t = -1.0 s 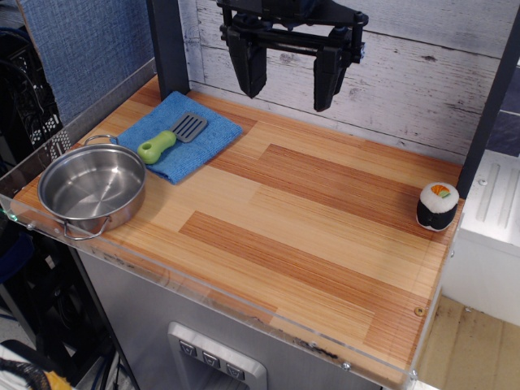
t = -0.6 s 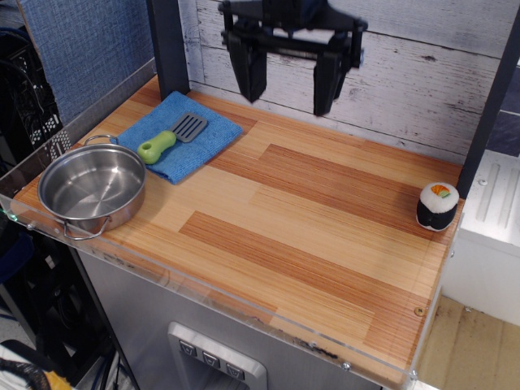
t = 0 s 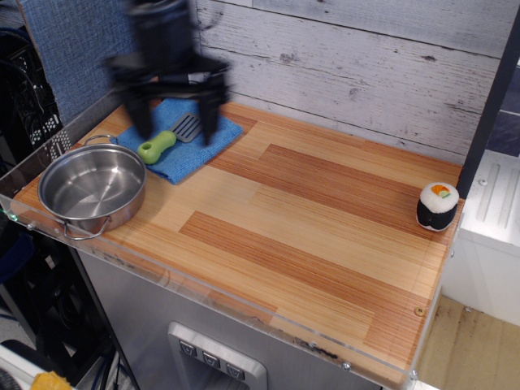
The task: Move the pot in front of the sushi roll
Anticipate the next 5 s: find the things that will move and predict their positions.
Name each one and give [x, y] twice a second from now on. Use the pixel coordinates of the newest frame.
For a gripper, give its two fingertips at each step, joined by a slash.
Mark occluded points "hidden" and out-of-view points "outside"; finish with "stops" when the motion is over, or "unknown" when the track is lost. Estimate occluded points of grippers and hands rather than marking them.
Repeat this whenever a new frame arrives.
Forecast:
silver pot: [93, 189] [93, 189] [98, 193] [102, 193] [91, 141] [223, 183] [355, 225] [344, 253] [306, 249] [314, 256] [320, 259]
black robot gripper: [146, 137]/[208, 144] [118, 187]/[176, 193] [134, 204]/[162, 210] [139, 198]/[156, 204] [126, 132]/[141, 137] [258, 188]/[275, 197] [391, 245]/[408, 258] [377, 271]/[392, 282] [342, 280]/[359, 289] [349, 282]/[375, 293] [354, 247]/[401, 267]

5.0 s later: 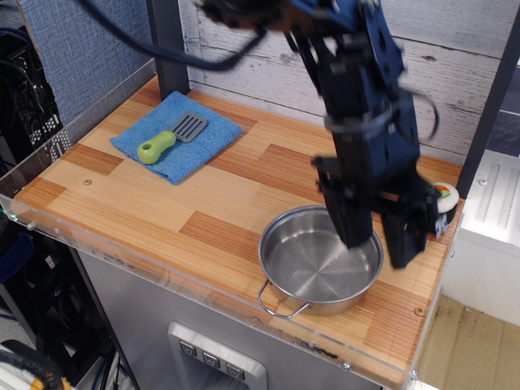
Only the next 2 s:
black robot gripper: [354, 247]/[401, 267] [291, 180]/[352, 199] [227, 114]/[304, 132] stops

